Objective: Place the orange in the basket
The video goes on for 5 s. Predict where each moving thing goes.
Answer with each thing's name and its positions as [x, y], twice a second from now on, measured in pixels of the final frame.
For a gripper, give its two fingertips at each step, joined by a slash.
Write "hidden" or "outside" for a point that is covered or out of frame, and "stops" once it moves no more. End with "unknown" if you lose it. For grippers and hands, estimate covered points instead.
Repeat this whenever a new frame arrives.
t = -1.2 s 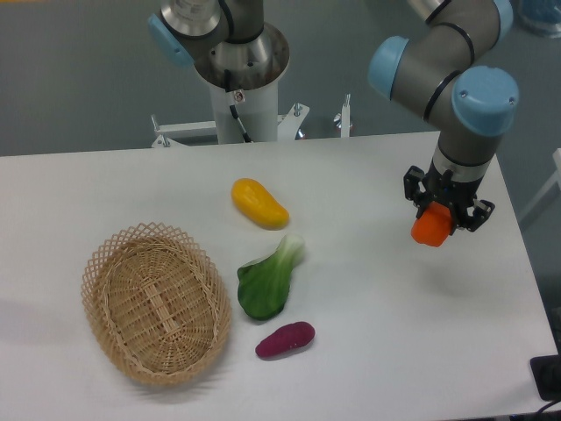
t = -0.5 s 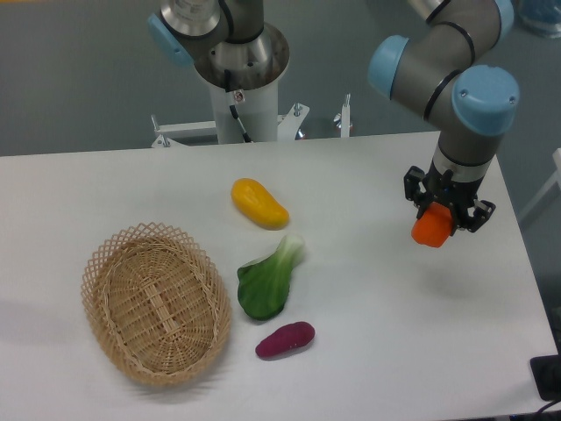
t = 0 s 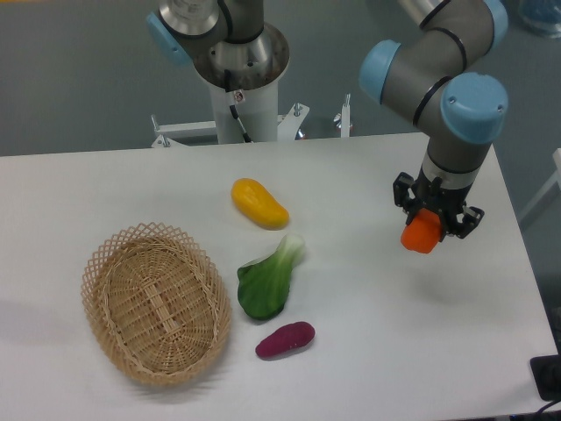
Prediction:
orange toy piece: [422, 232] [392, 244] [342, 266] [295, 288] [255, 303] [214, 316] [195, 319] [190, 321] [198, 325] stops
gripper: [432, 233]/[419, 227] [410, 241]/[398, 235] [354, 261]/[342, 254] [305, 289]/[293, 283] [272, 309]/[261, 303] [225, 315]/[214, 308] [206, 318]/[192, 308] [215, 326]/[177, 301] [257, 304]/[212, 285] [358, 278]/[311, 263] [429, 254]/[383, 234]

